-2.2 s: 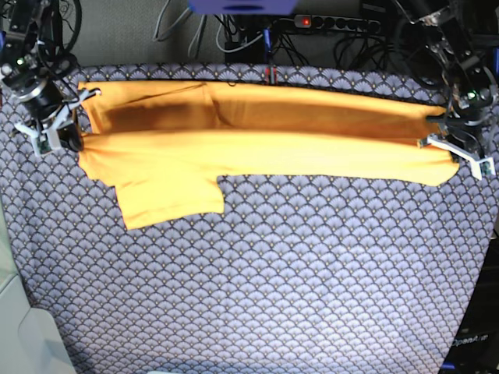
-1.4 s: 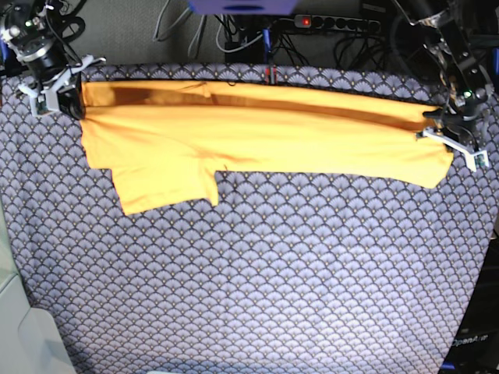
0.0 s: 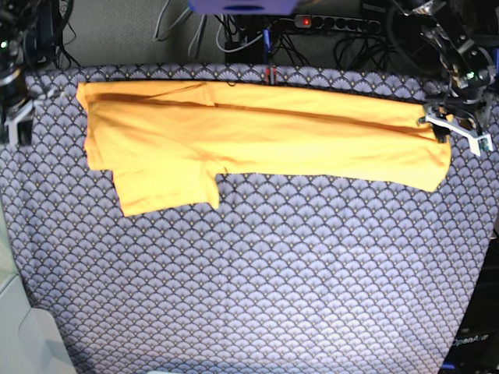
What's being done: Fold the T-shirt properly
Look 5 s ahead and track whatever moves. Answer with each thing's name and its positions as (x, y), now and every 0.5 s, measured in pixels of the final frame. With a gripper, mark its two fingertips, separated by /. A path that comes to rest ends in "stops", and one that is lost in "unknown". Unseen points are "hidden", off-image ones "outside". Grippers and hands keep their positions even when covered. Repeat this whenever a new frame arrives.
robot's right gripper: (32, 140)/(30, 141) (55, 205)/(42, 208) (112, 205)/(102, 209) (128, 214)/(118, 218) (120, 219)/(109, 224) (131, 220)/(120, 225) (144, 206)/(132, 211) (146, 209)/(132, 214) (130, 216)/(129, 216) (132, 185)/(131, 186) (139, 143)/(137, 143)

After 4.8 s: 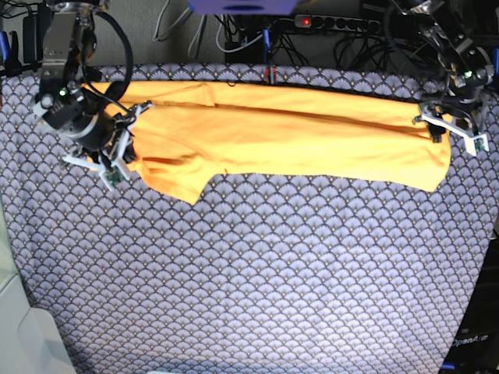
robot's left gripper: (456, 134)/(433, 141) (456, 133)/(433, 140) (456, 133)/(433, 140) (457, 134)/(434, 140) (457, 133)/(434, 140) (458, 134)/(434, 140) (460, 134)/(437, 141) (481, 131)/(458, 139) (482, 136)/(441, 145) (464, 139)/(428, 150) (458, 138)/(422, 150)
robot's right gripper: (134, 158)/(133, 159) (140, 128)/(138, 129) (118, 132)/(117, 133) (127, 112)/(125, 113) (117, 109)/(116, 110) (99, 130)/(98, 131) (102, 128)/(101, 128) (119, 121)/(101, 133) stops

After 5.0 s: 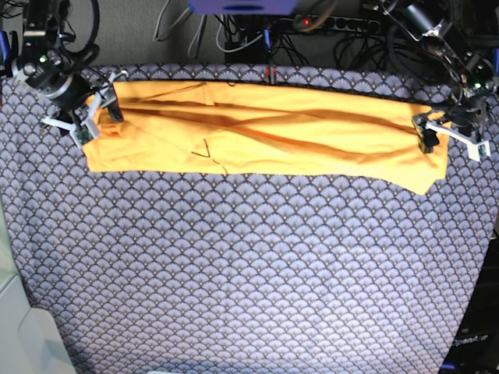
yellow-orange T-shirt: (262, 132) (262, 132) (262, 132) (259, 131) (242, 131) (226, 132) (220, 131) (217, 130) stops
robot's left gripper: (458, 138)/(422, 150) (457, 138)/(421, 150) (430, 150)/(421, 152) (432, 162)/(428, 163) (349, 160)/(344, 159) (296, 153)/(292, 151) (265, 146)/(261, 143) (265, 144)/(261, 142) (252, 131)/(248, 128) (260, 152)/(225, 129) (258, 154)/(224, 134)

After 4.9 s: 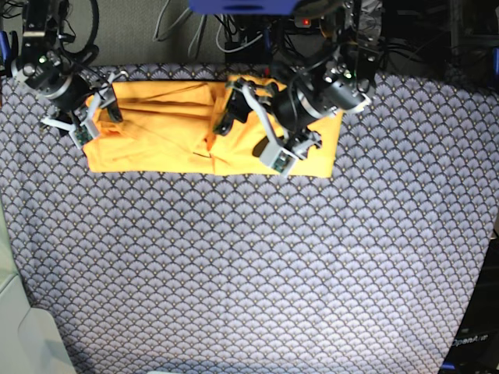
yellow-orange T-shirt: (214, 127) (214, 127) (214, 127) (214, 127) (214, 127) (214, 127) (215, 127) (216, 128) (228, 130) (256, 129) (270, 128)
robot's left gripper: (250, 151)/(217, 129) (346, 151)/(336, 149) (386, 141)/(386, 141) (387, 139)/(387, 139) (387, 139)/(387, 139) (384, 133)/(384, 133) (384, 133)/(384, 133) (384, 133)/(384, 133) (411, 133)/(411, 133) (432, 123)/(432, 123) (432, 117)/(431, 117)
robot's right gripper: (121, 119)/(101, 132) (106, 124)/(85, 136) (102, 139)/(83, 150) (83, 134)/(72, 133) (98, 137)/(86, 137) (108, 132)/(96, 132) (118, 129)/(105, 130) (116, 126)/(114, 126) (128, 152)/(125, 154) (212, 128)/(210, 131) (261, 128)/(258, 132)

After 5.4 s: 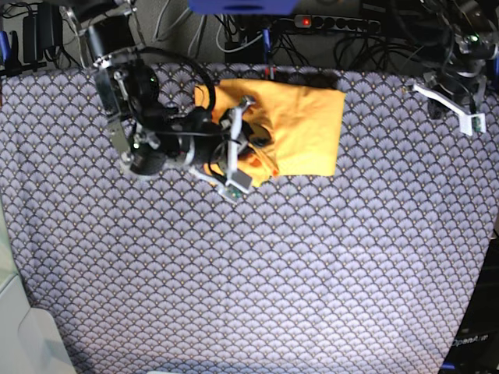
yellow-orange T-shirt: (271, 129) (274, 130) (276, 130) (281, 128) (288, 128) (286, 128) (285, 128) (283, 128) (284, 127) (285, 126) (286, 124)
robot's left gripper: (431, 117)/(431, 118) (431, 118)/(431, 118) (430, 118)/(430, 118) (431, 118)/(431, 118) (429, 116)/(429, 116) (429, 108)/(429, 108) (428, 106)/(428, 106) (428, 102)/(428, 102) (425, 103)/(425, 103) (420, 115)/(420, 115) (412, 115)/(412, 115)
robot's right gripper: (266, 137)/(263, 140) (280, 142)/(277, 144) (300, 128)/(294, 134) (314, 132)/(312, 134) (341, 108)/(339, 110) (335, 138)/(333, 140) (350, 129)/(342, 139) (339, 147)/(325, 166) (259, 164)/(258, 165) (281, 129)/(280, 131) (296, 117)/(295, 118)

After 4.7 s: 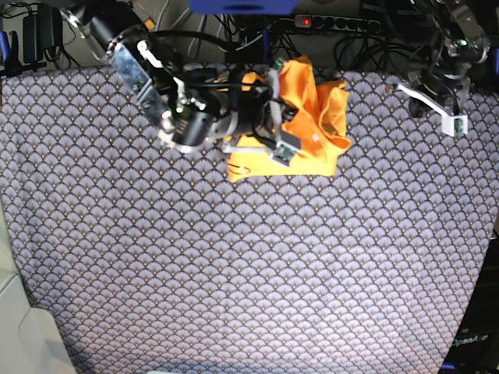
robot's left gripper: (412, 115)/(412, 115) (407, 133)/(407, 133) (388, 138)/(376, 138) (459, 120)/(440, 124) (458, 116)/(439, 121) (458, 123)/(439, 128) (459, 125)/(440, 130) stops
robot's right gripper: (292, 111)/(292, 112) (294, 118)/(294, 119) (307, 114)/(301, 124) (344, 126)/(330, 147) (340, 139)/(326, 158) (343, 131)/(328, 150) (336, 131)/(321, 148) (337, 132)/(324, 149) (329, 140)/(327, 142) (341, 176)/(338, 179) (331, 175)/(329, 178)

